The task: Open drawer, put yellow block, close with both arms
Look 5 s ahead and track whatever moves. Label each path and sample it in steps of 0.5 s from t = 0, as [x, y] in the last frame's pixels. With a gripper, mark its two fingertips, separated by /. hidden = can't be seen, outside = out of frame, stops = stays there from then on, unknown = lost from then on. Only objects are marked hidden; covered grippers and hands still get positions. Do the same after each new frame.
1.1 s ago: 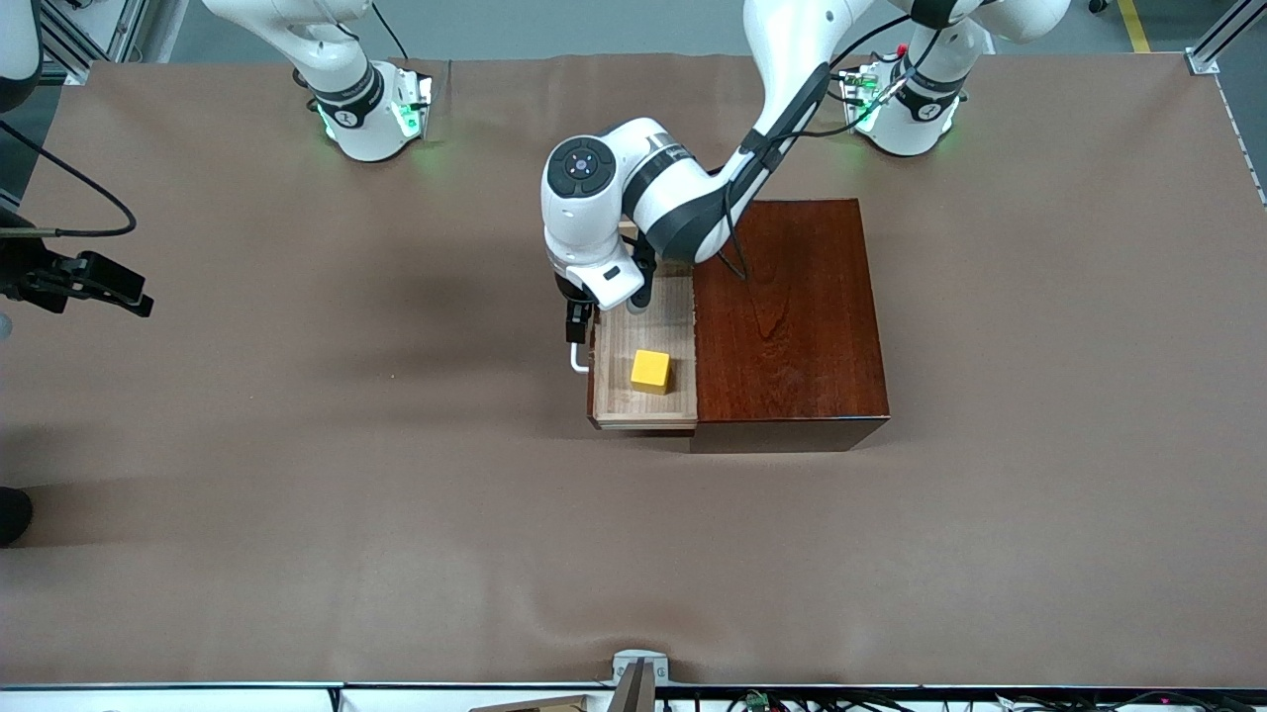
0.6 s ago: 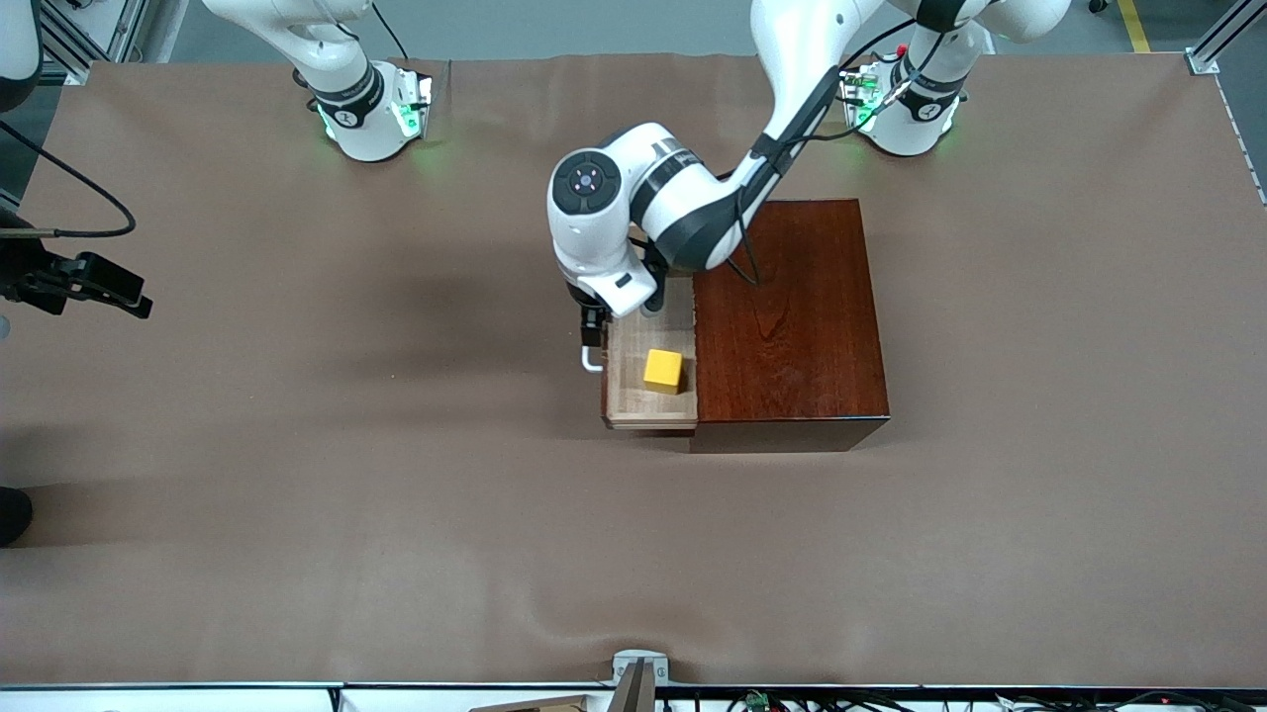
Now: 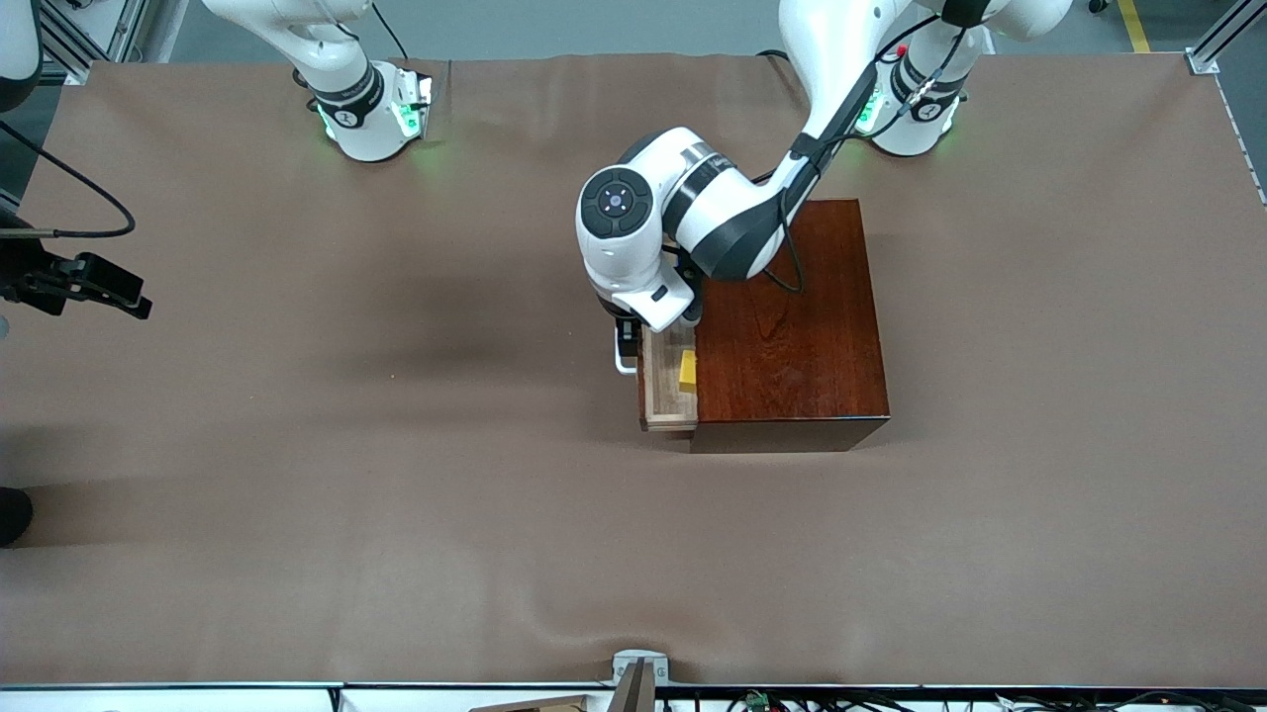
wooden drawer with white handle: [717, 332] [730, 332] [743, 332] [757, 332] [770, 332] stops
robot's left gripper: [630, 342]/[629, 287] [632, 342]/[631, 286] [644, 341]/[642, 285] [670, 341]/[666, 286] [685, 342]/[679, 286] [684, 342]/[677, 286] [688, 356]/[679, 299] [754, 393]/[738, 331] [821, 426]/[808, 360] [876, 437]/[870, 370] [924, 407]/[928, 338]

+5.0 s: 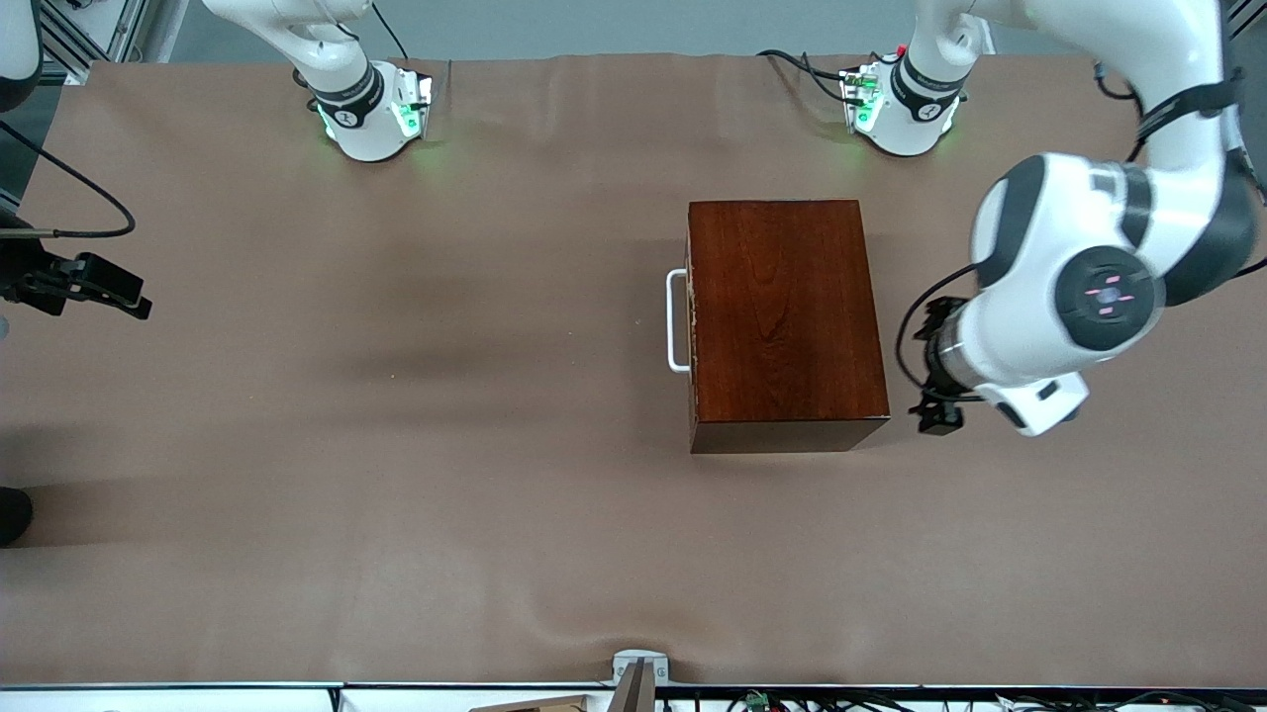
robot's left gripper: [919, 409]/[923, 340] [969, 369]/[987, 302] [1001, 337]/[1034, 276] [1008, 320]/[1052, 266] [1056, 297]/[1113, 257] [1130, 274]/[1193, 247] [1138, 256]/[1209, 241] [1143, 243]/[1223, 235] [1110, 237]/[1197, 237] [1097, 223]/[1183, 225] [1079, 223]/[1166, 229]

